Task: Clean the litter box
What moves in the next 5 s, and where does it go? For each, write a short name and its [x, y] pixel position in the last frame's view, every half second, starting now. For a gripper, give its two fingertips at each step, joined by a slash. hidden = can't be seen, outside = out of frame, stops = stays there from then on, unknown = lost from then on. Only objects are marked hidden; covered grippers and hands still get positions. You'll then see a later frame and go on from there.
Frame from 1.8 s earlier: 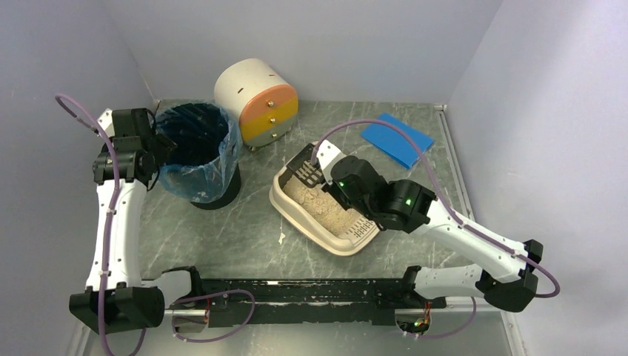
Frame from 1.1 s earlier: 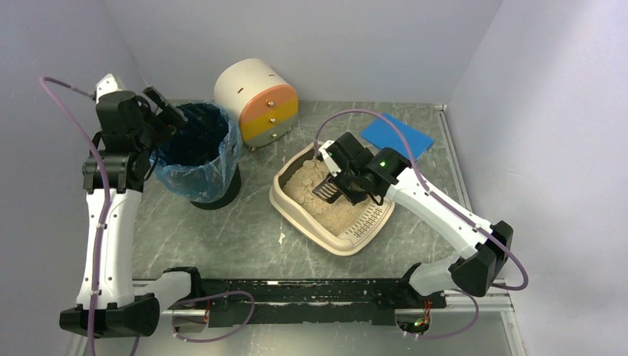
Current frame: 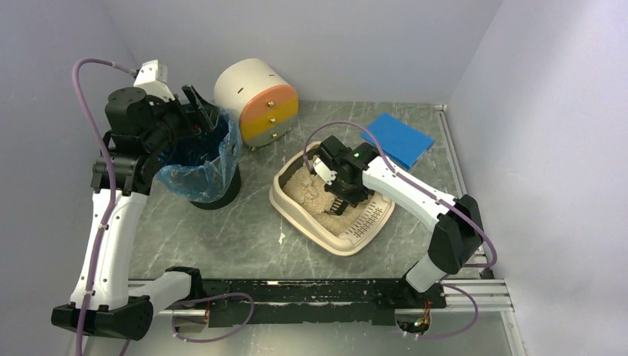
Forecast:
black slotted litter scoop: [341, 203] [330, 199] [320, 196] [313, 194] [313, 193] [316, 195] [313, 193] [314, 194] [313, 188] [317, 179] [322, 174]
beige litter clumps: [311, 195] [309, 191] [306, 188] [300, 183] [299, 181] [300, 182] [299, 180] [299, 180] [300, 177] [306, 168] [314, 163]
robot's right gripper: [355, 204]/[357, 199] [341, 202]/[344, 198] [332, 200]/[335, 197] [324, 203]/[327, 200] [322, 205]/[326, 202] [327, 209]/[331, 206] [321, 202]/[325, 199] [323, 207]/[327, 204] [322, 200]/[326, 197] [329, 197]/[333, 194] [338, 194]/[342, 191]

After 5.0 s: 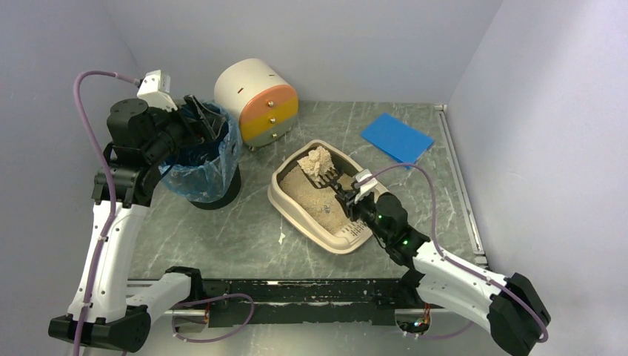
beige litter clumps: [315, 162] [319, 161] [322, 159] [321, 164] [318, 171] [319, 168] [319, 164] [319, 165] [322, 164] [328, 167] [325, 172]
robot's right gripper: [338, 194]/[342, 191] [343, 193]/[347, 190] [344, 192]/[348, 189] [342, 191]/[346, 188] [336, 196]/[340, 193] [338, 194]/[343, 192] [336, 194]/[340, 191] [335, 196]/[339, 194] [340, 187]/[344, 183] [349, 187]/[353, 183] [348, 191]/[351, 187]

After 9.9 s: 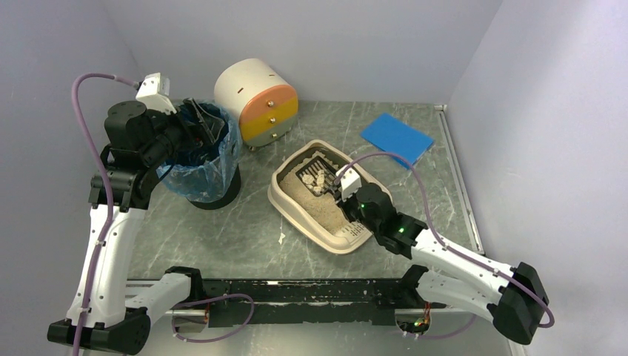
black slotted litter scoop: [320, 178] [314, 161] [296, 140] [266, 122] [230, 114] [199, 113] [198, 108] [195, 121] [194, 121] [217, 121] [271, 124]
beige litter clumps: [315, 181] [307, 163] [287, 143] [259, 126] [226, 119] [196, 119] [200, 114] [200, 128] hidden hidden hidden
robot's left gripper: [196, 125]/[222, 122] [184, 125]/[212, 117] [180, 121]/[207, 111] [170, 110]/[200, 100] [137, 102]/[169, 90] [126, 97]/[158, 85] [126, 97]/[158, 85] [125, 98]/[157, 86] [128, 98]/[161, 87] [150, 105]/[183, 99] [192, 124]/[219, 123]
robot's right gripper: [338, 199]/[342, 195] [331, 182]/[335, 178] [319, 162]/[323, 159] [289, 141]/[293, 137] [254, 127]/[257, 122] [227, 125]/[228, 120] [227, 118]/[226, 113] [222, 127]/[220, 125] [219, 129]/[217, 127] [237, 133]/[237, 128] [296, 146]/[300, 141]

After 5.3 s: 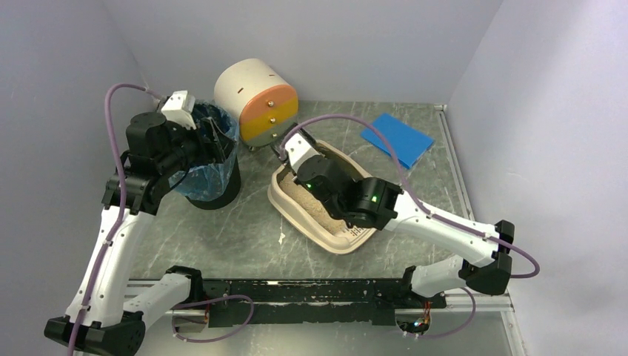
black slotted litter scoop: [292, 145] [315, 167] [336, 188] [334, 185] [328, 182] [325, 182] [323, 180] [322, 178] [321, 176] [325, 176] [326, 173]
robot's left gripper: [214, 142]/[236, 143] [240, 131]/[257, 134] [267, 124]/[284, 127] [268, 127]/[286, 130] [280, 136]/[296, 139] [277, 136]/[296, 138] [288, 150]/[303, 153] [288, 154]/[303, 157] [287, 160]/[302, 163] [288, 161]/[303, 164] [290, 149]/[306, 150]
robot's right gripper: [314, 171]/[319, 166] [345, 185]/[350, 184] [347, 200]/[352, 199] [345, 197]/[350, 196] [340, 195]/[345, 193] [336, 196]/[341, 194] [335, 196]/[339, 195] [332, 192]/[337, 191] [332, 194]/[337, 193] [335, 193]/[339, 192] [339, 195]/[344, 193]

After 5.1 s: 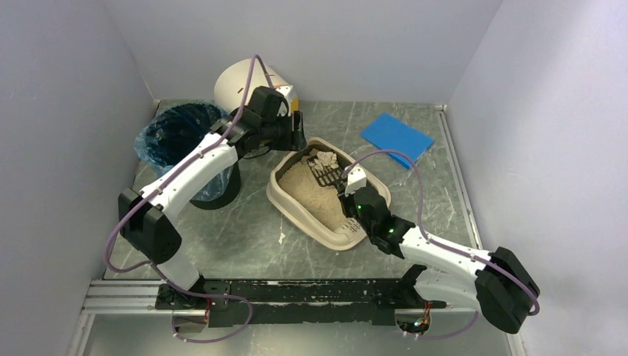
black slotted litter scoop: [326, 172] [323, 173] [322, 173] [322, 172] [323, 172] [323, 174] [321, 174] [323, 171] [321, 164] [319, 155] [318, 148]
beige litter clumps: [324, 160] [318, 163] [317, 165] [318, 167] [319, 169] [319, 173] [315, 172] [318, 170] [316, 163] [313, 155] [311, 148]
robot's left gripper: [290, 145]/[307, 146] [271, 130]/[294, 133] [251, 137]/[280, 140] [239, 136]/[269, 138] [233, 136]/[263, 138] [220, 131]/[253, 133] [206, 131]/[240, 132] [204, 132]/[238, 132] [196, 133]/[231, 133] [190, 133]/[225, 133] [185, 134]/[219, 133]
robot's right gripper: [340, 193]/[344, 191] [337, 196]/[341, 193] [341, 195]/[346, 192] [337, 199]/[341, 196] [340, 195]/[344, 193] [338, 197]/[343, 194] [337, 194]/[341, 191] [339, 192]/[344, 190] [339, 194]/[344, 191] [338, 190]/[343, 187] [333, 167]/[338, 163]

